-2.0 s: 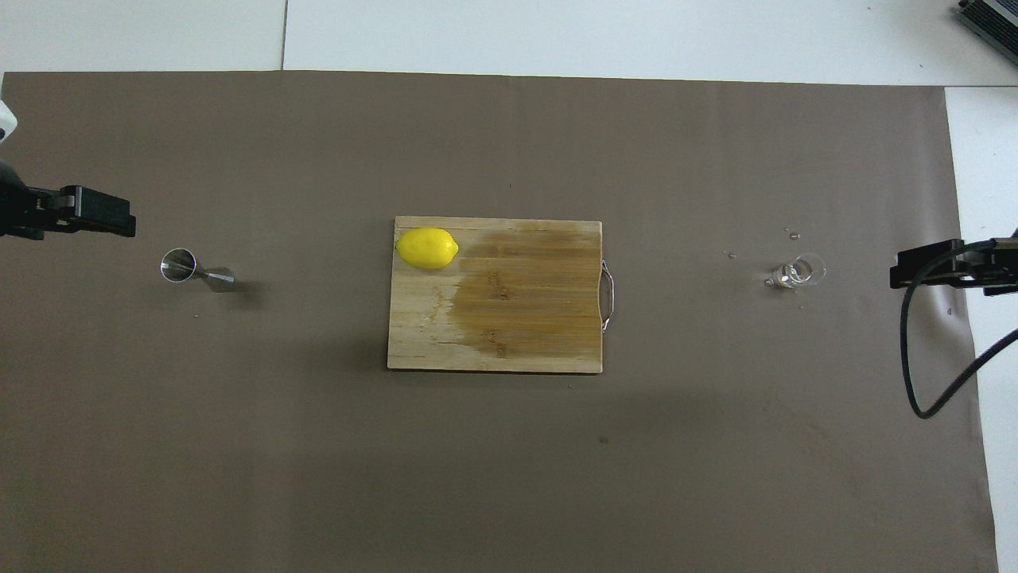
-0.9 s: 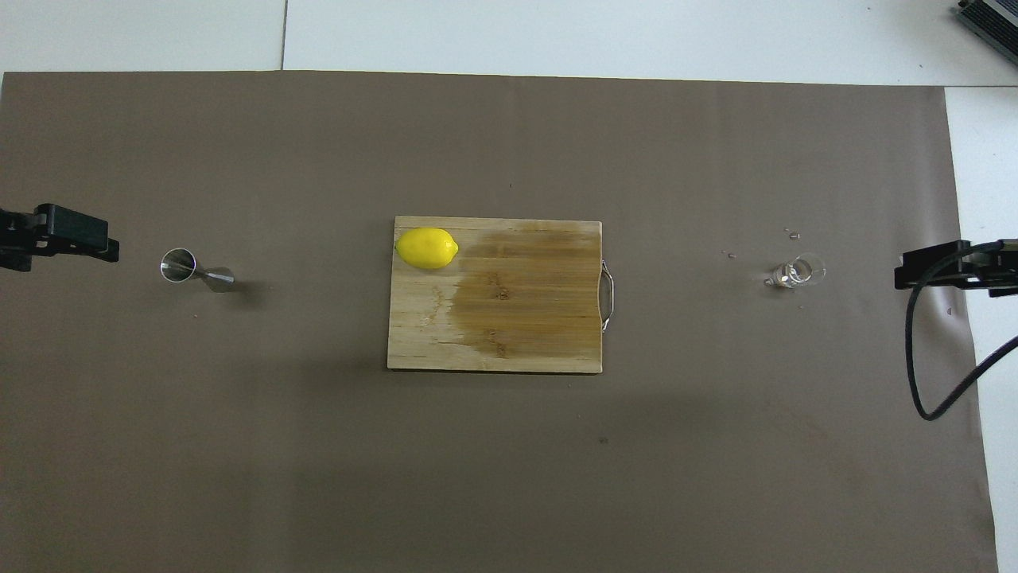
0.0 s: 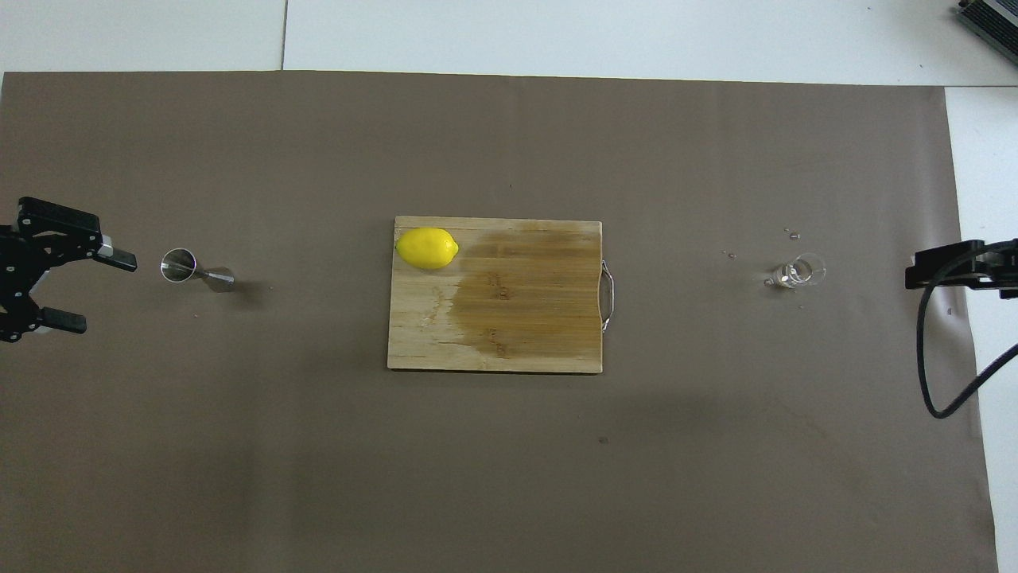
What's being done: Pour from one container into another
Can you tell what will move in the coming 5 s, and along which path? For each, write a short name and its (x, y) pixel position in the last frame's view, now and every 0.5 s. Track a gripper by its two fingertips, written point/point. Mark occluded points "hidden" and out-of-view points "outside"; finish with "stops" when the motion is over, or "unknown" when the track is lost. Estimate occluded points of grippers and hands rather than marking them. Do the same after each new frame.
robot's left gripper: (126, 265)/(76, 322) (141, 234)/(115, 312) (151, 216)/(134, 294) (137, 218)/(127, 293) (150, 218)/(140, 288) (171, 225)/(161, 291) (157, 228)/(149, 290) (163, 228)/(160, 290) (173, 232)/(170, 292) (181, 240)/(177, 299) (185, 242)/(183, 301)

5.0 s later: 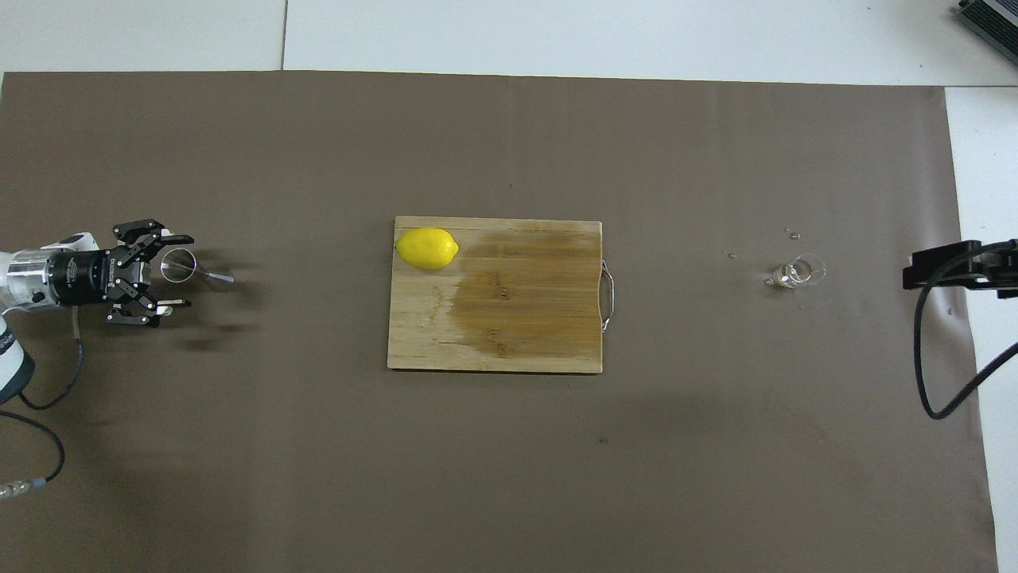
steel jigger: (196, 271) (196, 271) (196, 271) (196, 271) (196, 271) (196, 271) (196, 271) (196, 271) (196, 267) (203, 255) (225, 228)
robot's left gripper: (185, 242)/(183, 301) (188, 244)/(185, 302) (183, 243)/(181, 302) (183, 242)/(181, 301) (183, 239)/(181, 298) (183, 239)/(181, 298) (186, 240)/(186, 291) (189, 243)/(189, 284) (191, 247)/(191, 278) (190, 238)/(191, 269) (215, 210)/(216, 245)

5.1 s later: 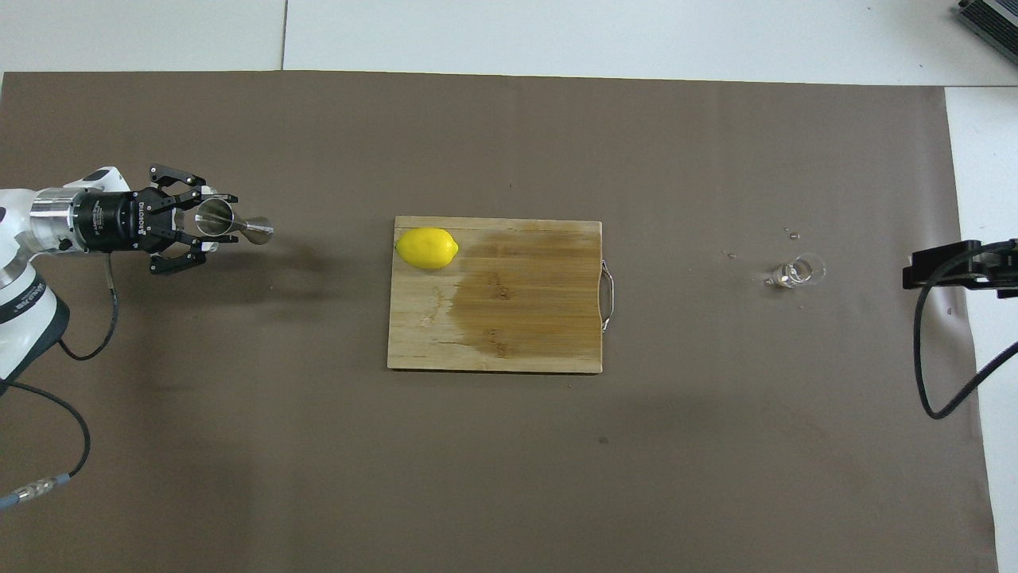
steel jigger: (231, 221) (308, 223) (405, 234) (476, 247) (501, 263) (503, 270) stops
robot's left gripper: (230, 200)/(231, 236) (313, 200)/(311, 237) (423, 214)/(419, 251) (495, 233)/(492, 269) (515, 247)/(512, 282) (513, 257)/(511, 289) (512, 257)/(510, 289) (511, 259)/(509, 291) (511, 258)/(509, 291) (504, 247)/(501, 304) (497, 239)/(493, 299)

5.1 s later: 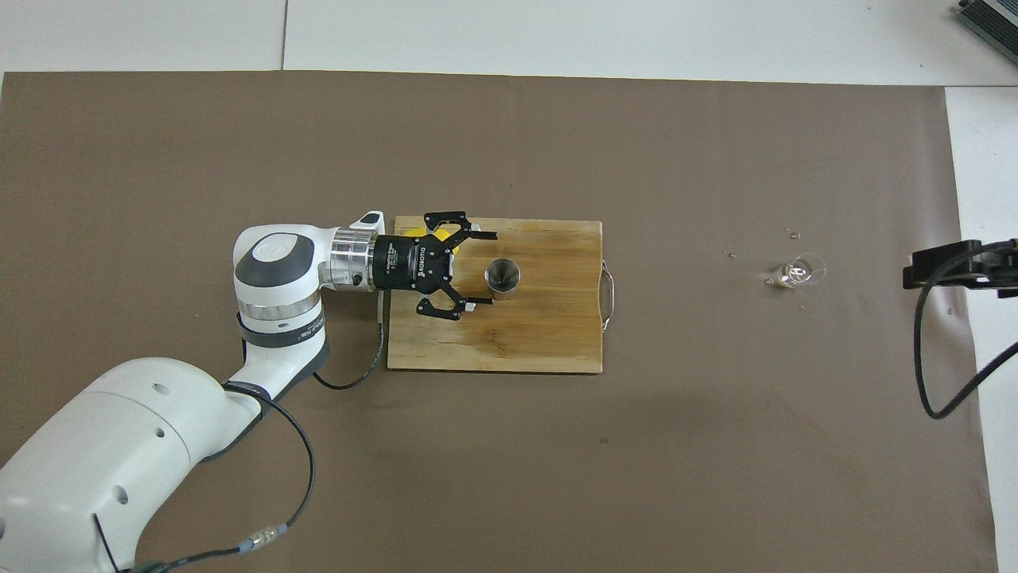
robot's left gripper: (494, 237)/(491, 297) (444, 212)/(439, 272) (375, 196)/(355, 256) (317, 207)/(279, 259) (266, 213)/(206, 244) (240, 194)/(167, 189) (219, 192)/(145, 184) (159, 251)/(77, 245) (135, 269)/(49, 265) (130, 258)/(41, 258) (128, 234)/(39, 234)
robot's right gripper: (999, 286)/(910, 278) (1001, 286)/(913, 278) (1014, 269)/(928, 281) (933, 267)/(889, 311) (877, 261)/(854, 315) (848, 243)/(835, 295) (822, 251)/(814, 302) (817, 247)/(809, 299) (808, 236)/(797, 288) (805, 240)/(795, 290) (797, 240)/(787, 291)

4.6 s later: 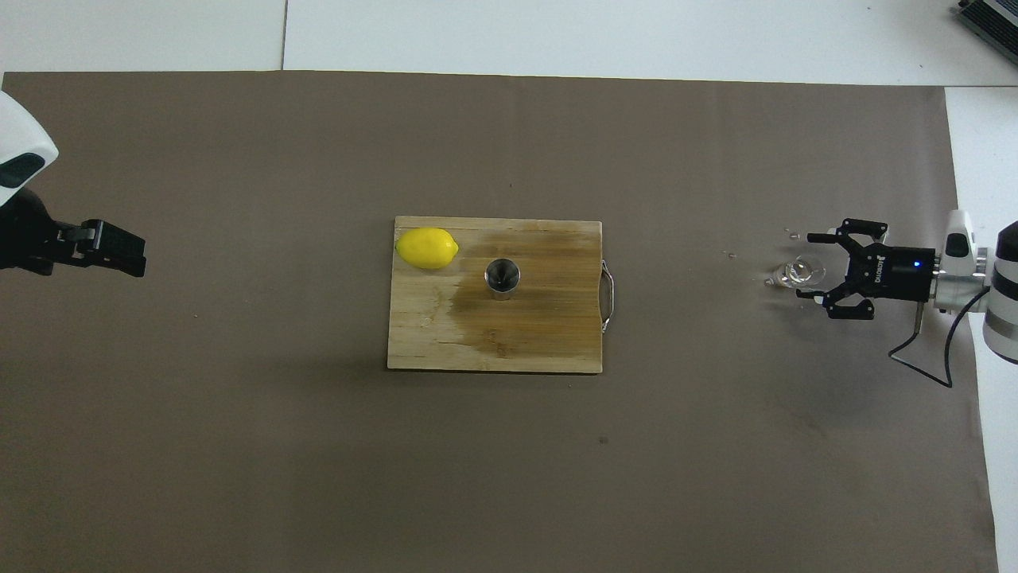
small clear glass: (799, 272) (799, 272) (799, 272) (799, 272) (800, 269) (793, 239) (731, 225) (653, 230) (617, 248) (584, 267) (558, 272)
robot's left gripper: (126, 247)/(37, 248) (127, 225)/(38, 226) (114, 213)/(22, 213) (109, 212)/(15, 213) (110, 236)/(17, 237) (108, 249)/(15, 251) stops
robot's right gripper: (805, 240)/(795, 290) (795, 240)/(786, 291) (797, 246)/(790, 295) (795, 251)/(788, 291) (790, 256)/(786, 282) (783, 226)/(778, 255) (721, 211)/(717, 244) (645, 215)/(641, 248) (601, 244)/(599, 278) (564, 271)/(562, 305) (551, 279)/(545, 312)

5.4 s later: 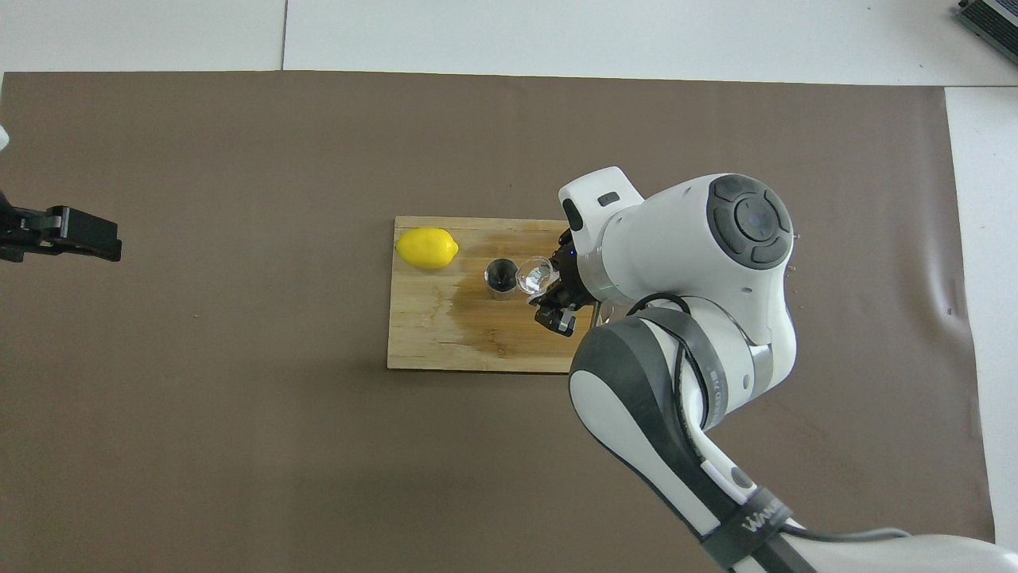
small clear glass: (538, 275) (527, 275) (521, 278) (519, 278) stops
robot's right gripper: (546, 268)/(536, 300) (539, 271)/(526, 302) (541, 272)/(526, 302) (541, 271)/(524, 299) (541, 278)/(524, 305) (533, 270)/(515, 297) stops

